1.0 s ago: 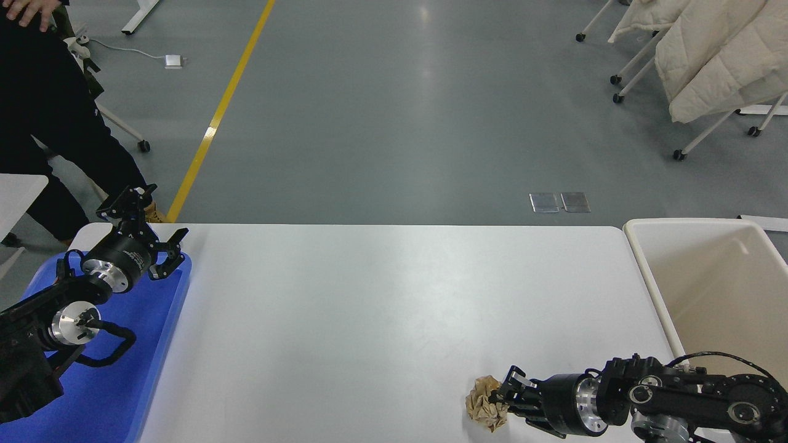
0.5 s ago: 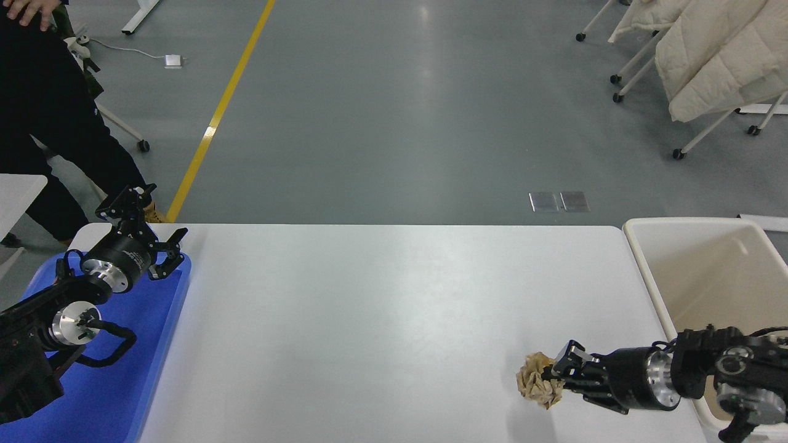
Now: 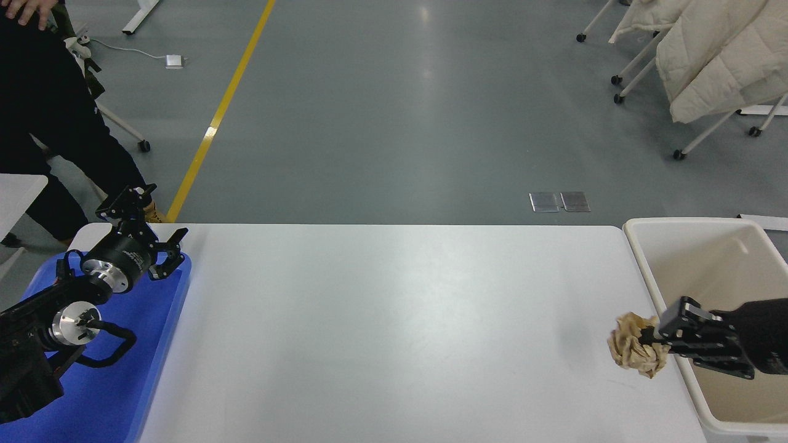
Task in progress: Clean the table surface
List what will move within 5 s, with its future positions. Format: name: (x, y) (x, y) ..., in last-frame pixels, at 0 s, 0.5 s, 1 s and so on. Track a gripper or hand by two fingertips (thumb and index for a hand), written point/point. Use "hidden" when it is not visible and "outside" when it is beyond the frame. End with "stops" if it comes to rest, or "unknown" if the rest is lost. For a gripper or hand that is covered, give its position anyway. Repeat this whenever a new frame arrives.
crumpled brown paper ball: (638, 345) (739, 319) (781, 281) (787, 251) (787, 274) (784, 312) (766, 330) (745, 342) (721, 352) hidden hidden
human hand: (4, 4)/(9, 17) (4, 8)/(13, 26) (84, 36)/(96, 44) (84, 44)/(96, 52) (157, 19)/(166, 27) (162, 30)/(171, 40) (193, 25)/(201, 33) (211, 34)/(219, 42) (236, 36)/(244, 43) (280, 28)/(286, 36) (340, 13)/(345, 19)
robot's right gripper: (650, 332)/(650, 332) (740, 309)/(740, 309) outside outside outside outside (771, 331)/(771, 331) (751, 311)/(781, 358) (748, 297)/(776, 344) (769, 273)/outside (704, 189)/(699, 238)

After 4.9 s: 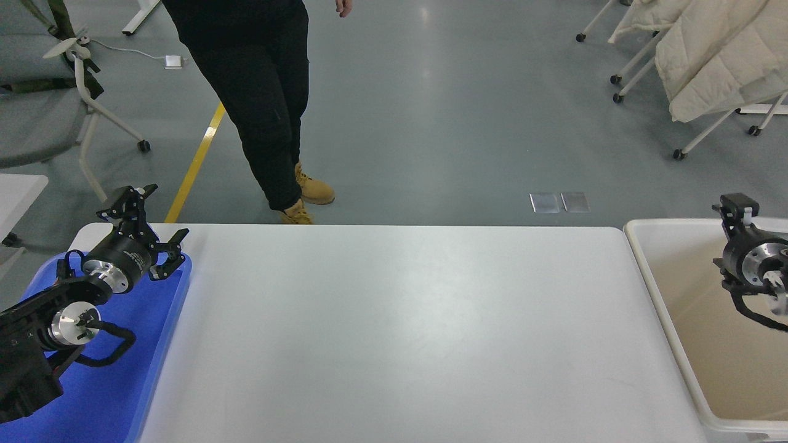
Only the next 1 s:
human hand: (337, 10)/(342, 16) (352, 25)/(356, 33) (418, 33)/(420, 40)
robot's right gripper: (719, 201)/(718, 250) (633, 165)/(611, 211) (553, 164)/(523, 203)

